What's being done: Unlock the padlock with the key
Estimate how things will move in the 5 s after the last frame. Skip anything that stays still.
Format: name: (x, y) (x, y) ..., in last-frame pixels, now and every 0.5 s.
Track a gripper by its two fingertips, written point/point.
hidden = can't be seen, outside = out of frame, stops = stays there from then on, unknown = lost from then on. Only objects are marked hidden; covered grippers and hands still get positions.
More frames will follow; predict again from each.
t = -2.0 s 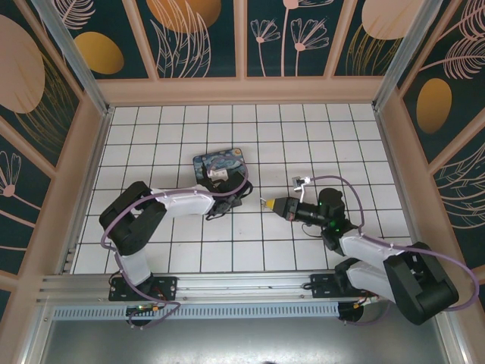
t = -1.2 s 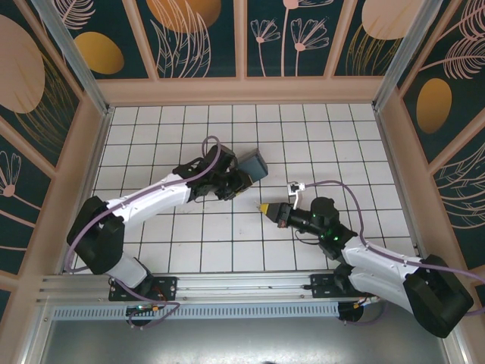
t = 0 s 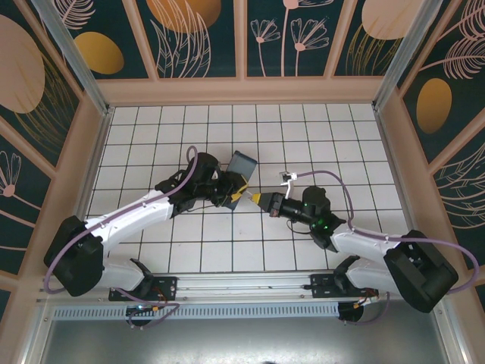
blue lock box: (238, 180) (236, 180) (234, 179) (232, 177) (230, 176) (230, 176) (230, 176) (228, 182) (224, 184) stops
small silver keys: (250, 194) (249, 193) (248, 191) (246, 190) (244, 188) (244, 188) (244, 188) (245, 186) (244, 189) (241, 192) (240, 192)
robot's left gripper: (242, 191)/(246, 185) (242, 190)/(246, 185) (241, 189)/(245, 184) (241, 187)/(244, 181) (238, 184)/(241, 179) (238, 186)/(241, 180) (238, 186)/(241, 180) (236, 191)/(239, 185) stops
robot's right gripper: (255, 196)/(255, 196) (254, 194)/(254, 194) (253, 192)/(253, 192) (251, 191)/(251, 191) (249, 188)/(249, 188) (249, 189)/(249, 189) (249, 188)/(249, 188) (250, 187)/(250, 187) (251, 191)/(251, 191) (245, 193)/(245, 194) (244, 193)/(245, 193)

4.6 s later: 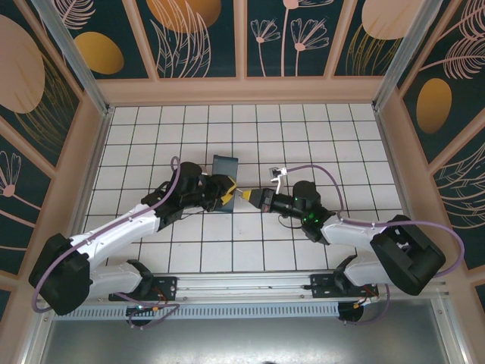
robot's right gripper: (245, 193)/(245, 193) (244, 194)/(244, 194) (243, 193)/(243, 193) (241, 192)/(241, 192) (239, 193)/(239, 193) (235, 194)/(235, 194) (236, 194)/(236, 194) (238, 197)/(238, 197) (241, 202)/(241, 202) (238, 198)/(238, 198) (237, 196)/(237, 196)

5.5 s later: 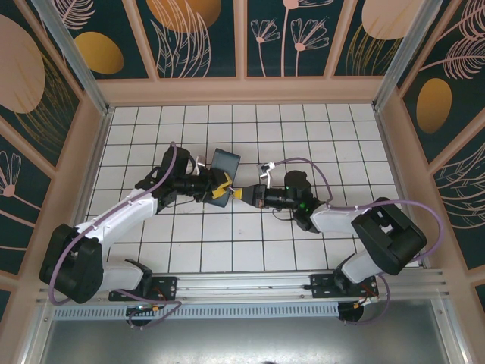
blue lock box: (221, 178) (221, 178) (219, 176) (218, 175) (216, 175) (216, 175) (216, 174) (215, 174) (215, 172) stops
robot's left gripper: (227, 188)/(230, 182) (227, 187)/(230, 182) (227, 186)/(230, 181) (225, 185)/(228, 180) (223, 185)/(226, 180) (224, 183)/(227, 178) (224, 184)/(227, 178) (223, 183)/(226, 177) (223, 181)/(226, 176) (221, 178)/(225, 173) (221, 183)/(226, 178)
robot's right gripper: (236, 193)/(236, 193) (236, 193)/(236, 193) (236, 191)/(236, 191) (235, 190)/(235, 190) (234, 188)/(234, 188) (233, 188)/(233, 188) (232, 188)/(232, 188) (232, 187)/(232, 187) (231, 186)/(231, 186) (230, 182)/(230, 182) (231, 188)/(231, 188)

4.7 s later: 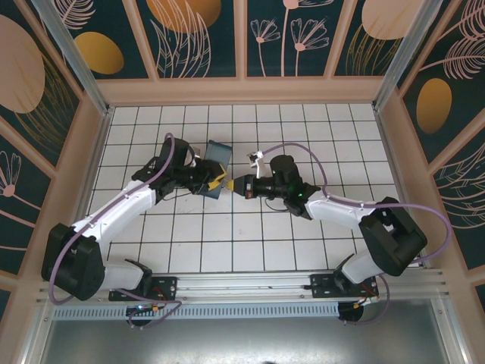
robot's left gripper: (221, 180)/(225, 174) (223, 182)/(228, 178) (224, 186)/(229, 182) (226, 186)/(230, 181) (227, 186)/(231, 181) (221, 185)/(225, 180) (219, 184)/(222, 178) (218, 182)/(221, 177) (217, 183)/(220, 177) (213, 182)/(216, 177) (211, 181)/(215, 176)
robot's right gripper: (229, 184)/(229, 184) (234, 187)/(234, 187) (235, 191)/(235, 191) (237, 190)/(237, 190) (240, 190)/(240, 190) (233, 188)/(233, 188) (230, 186)/(230, 186) (227, 186)/(227, 186) (227, 186)/(227, 186) (232, 190)/(232, 190) (228, 188)/(229, 189)

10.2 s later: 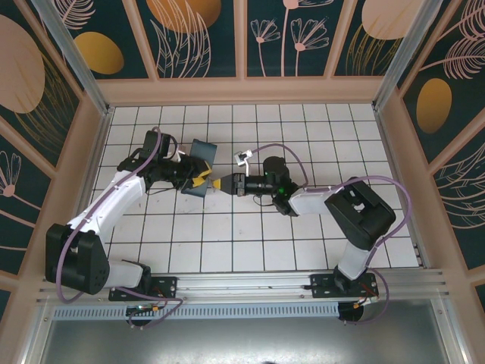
robot's left gripper: (206, 177)/(209, 172) (206, 177)/(209, 171) (205, 178)/(209, 173) (206, 180)/(209, 175) (206, 178)/(209, 173) (205, 178)/(208, 173) (206, 184)/(209, 178) (206, 187)/(210, 182) (204, 186)/(208, 181) (204, 180)/(207, 175) (203, 170)/(206, 165)
robot's right gripper: (215, 183)/(217, 183) (212, 182)/(214, 182) (212, 180)/(212, 180) (214, 184)/(215, 185) (211, 184)/(213, 185) (210, 182)/(210, 182) (213, 187)/(213, 187) (214, 190)/(214, 190) (211, 187)/(211, 187) (208, 181)/(208, 181) (210, 172)/(210, 172)

